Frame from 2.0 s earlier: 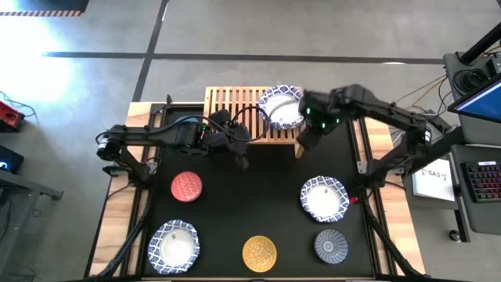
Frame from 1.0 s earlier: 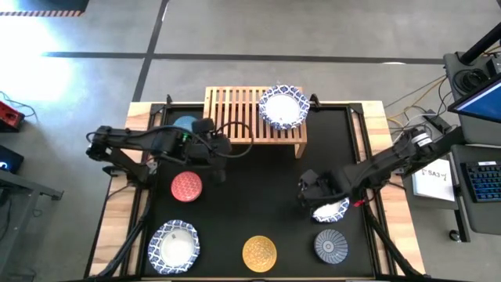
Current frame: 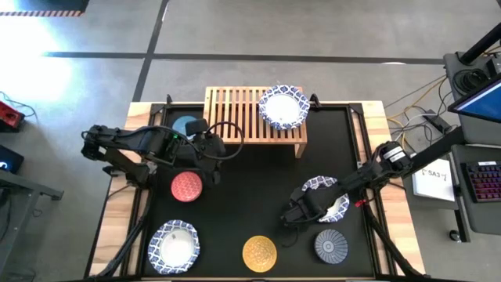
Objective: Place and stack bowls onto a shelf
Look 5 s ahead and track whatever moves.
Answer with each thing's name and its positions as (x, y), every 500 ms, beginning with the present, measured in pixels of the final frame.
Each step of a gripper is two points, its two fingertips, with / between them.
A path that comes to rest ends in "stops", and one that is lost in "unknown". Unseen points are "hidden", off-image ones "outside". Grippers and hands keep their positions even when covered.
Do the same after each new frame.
blue-and-white patterned plate: (325, 199) (322, 195) (302, 191) (300, 144) (297, 104) (291, 96) (284, 99) (281, 106) stops
right gripper: (304, 205)/(312, 206) (306, 203)/(309, 204) (303, 201)/(306, 204) (303, 159)/(307, 161) (302, 123)/(305, 125) (293, 116)/(297, 118) (289, 116)/(292, 119) (287, 119)/(290, 121) stops

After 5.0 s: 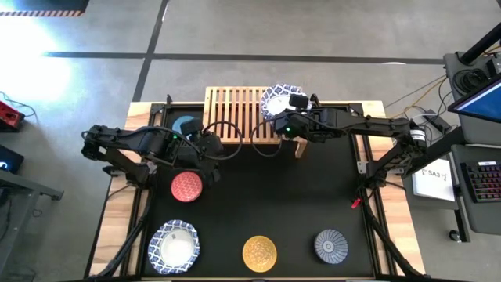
blue-and-white patterned plate: (174, 247) (174, 247) (174, 247) (174, 247) (174, 247) (174, 247) (174, 247) (175, 249) (182, 248) (207, 229) (237, 209)
left gripper: (211, 146)/(218, 158) (211, 150)/(217, 162) (210, 154)/(216, 167) (207, 168)/(212, 181) (202, 196)/(202, 212) (190, 228)/(192, 243) (187, 242)/(195, 252) (188, 249)/(195, 255) (192, 251)/(195, 254) (204, 238)/(207, 240) (229, 221)/(232, 223)
right gripper: (285, 120)/(288, 122) (284, 119)/(289, 123) (284, 118)/(290, 123) (283, 118)/(290, 125) (281, 121)/(290, 128) (280, 130)/(291, 136) (279, 135)/(291, 140) (279, 137)/(291, 143) (280, 139)/(292, 145) (280, 144)/(290, 151) (280, 162)/(288, 173)

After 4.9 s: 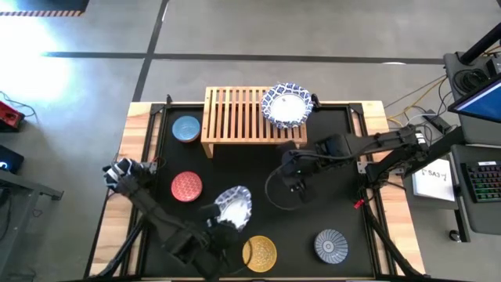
blue-and-white patterned plate: (233, 209) (253, 206) (261, 201) (265, 201) (268, 197) (274, 188) (277, 164) (278, 122) (280, 115) (282, 108) (284, 103)
left gripper: (225, 221)/(229, 223) (242, 221)/(244, 223) (249, 216)/(251, 219) (251, 215)/(254, 217) (249, 209)/(257, 217) (249, 205)/(260, 214) (251, 202)/(263, 206) (250, 200)/(262, 202) (249, 198)/(262, 201) stops
right gripper: (281, 157)/(289, 168) (278, 179)/(286, 191) (276, 190)/(283, 201) (279, 193)/(283, 199) (284, 192)/(287, 196) (290, 188)/(292, 191) (293, 170)/(295, 173) (292, 134)/(295, 137) (291, 125)/(294, 127) (291, 115)/(294, 118) (290, 108)/(294, 112)

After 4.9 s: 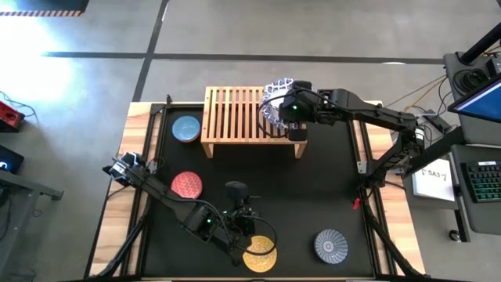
grey striped bowl: (331, 246) (331, 246) (331, 246) (331, 246) (331, 246) (331, 246) hidden hidden (311, 249) (287, 253) (276, 255)
left gripper: (248, 197)/(261, 198) (247, 196)/(260, 197) (241, 196)/(252, 201) (235, 197)/(245, 205) (233, 197)/(242, 206) (231, 197)/(240, 206) (230, 197)/(240, 207) (236, 204)/(247, 217) (245, 214)/(255, 230) (256, 234)/(260, 252) (261, 242)/(263, 261)
right gripper: (290, 107)/(294, 110) (289, 111)/(295, 118) (290, 134)/(298, 144) (304, 187)/(312, 196) (312, 229)/(323, 234) (312, 240)/(324, 244) (314, 249)/(322, 250) (310, 253)/(316, 254) (306, 255)/(310, 258) (293, 255)/(296, 259) (287, 255)/(290, 259)

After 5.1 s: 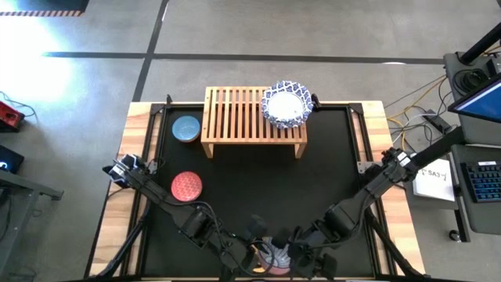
grey striped bowl: (275, 255) (276, 251) (277, 227) (275, 212) (275, 213) (275, 214) (269, 204) (261, 192) (255, 183) hidden hidden
left gripper: (261, 243)/(263, 262) (260, 239)/(262, 257) (258, 220)/(261, 239) (262, 204)/(264, 220) (264, 208)/(264, 219) (266, 212)/(263, 218) (261, 204)/(257, 209) (254, 193)/(250, 198) (247, 176)/(243, 180) (239, 133)/(235, 138) (232, 107)/(228, 112)
right gripper: (287, 255)/(290, 259) (287, 249)/(291, 254) (287, 226)/(291, 231) (285, 208)/(288, 213) (285, 208)/(290, 214) (284, 208)/(291, 215) (285, 194)/(293, 202) (286, 176)/(295, 186) (288, 160)/(297, 172) (290, 150)/(299, 163) (291, 144)/(301, 157)

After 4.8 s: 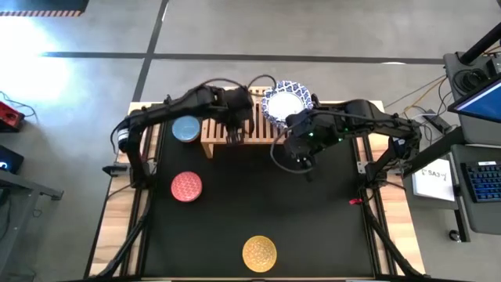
left gripper: (234, 107)/(230, 112) (230, 107)/(226, 112) (227, 106)/(222, 113) (219, 108)/(211, 119) (203, 117)/(197, 131) (197, 126)/(195, 142) (197, 126)/(203, 141) (197, 127)/(207, 139) (196, 128)/(207, 138) (196, 130)/(201, 136) (195, 128)/(199, 132)

